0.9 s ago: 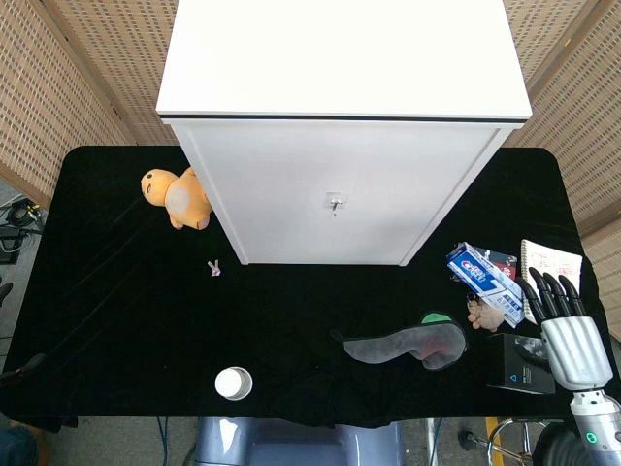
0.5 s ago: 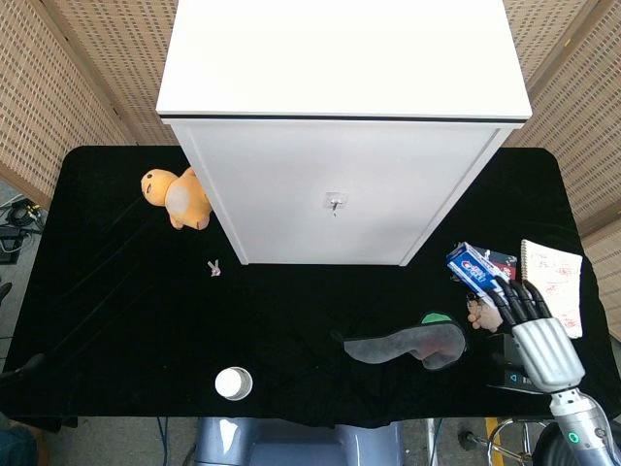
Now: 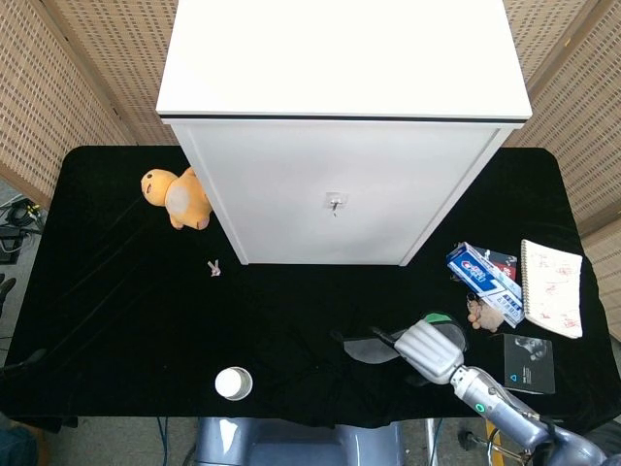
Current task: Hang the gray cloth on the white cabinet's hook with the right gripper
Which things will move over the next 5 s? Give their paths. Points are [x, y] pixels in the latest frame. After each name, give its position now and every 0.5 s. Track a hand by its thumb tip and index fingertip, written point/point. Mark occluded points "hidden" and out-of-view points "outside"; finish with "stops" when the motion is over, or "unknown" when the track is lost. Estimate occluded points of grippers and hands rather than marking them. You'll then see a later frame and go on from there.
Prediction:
gray cloth: [408, 343] [408, 343] [411, 343] [416, 336] [400, 316] [380, 280] [370, 262] stops
right robot hand: [407, 380]/[372, 329] [393, 370]/[363, 329] [396, 358]/[376, 332] [399, 345]/[388, 329] [395, 316]/[385, 297] [389, 275]/[375, 244] [375, 257]/[361, 236] [372, 255]/[360, 235] stops

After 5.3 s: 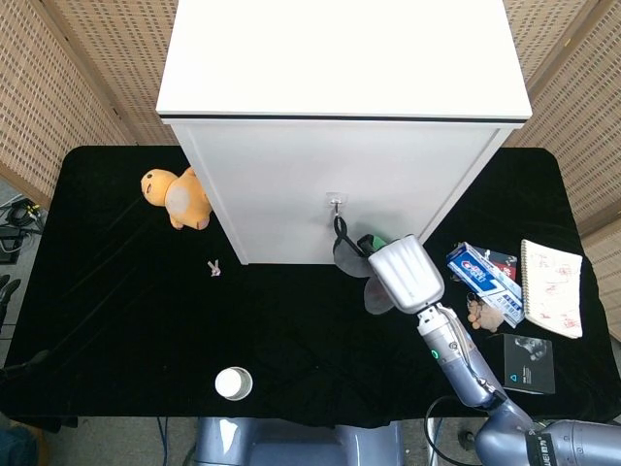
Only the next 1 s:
gray cloth: [369, 265] [334, 277] [336, 277]
right robot hand: [370, 260]/[360, 241] [398, 286]/[376, 238] [471, 296]/[459, 245]

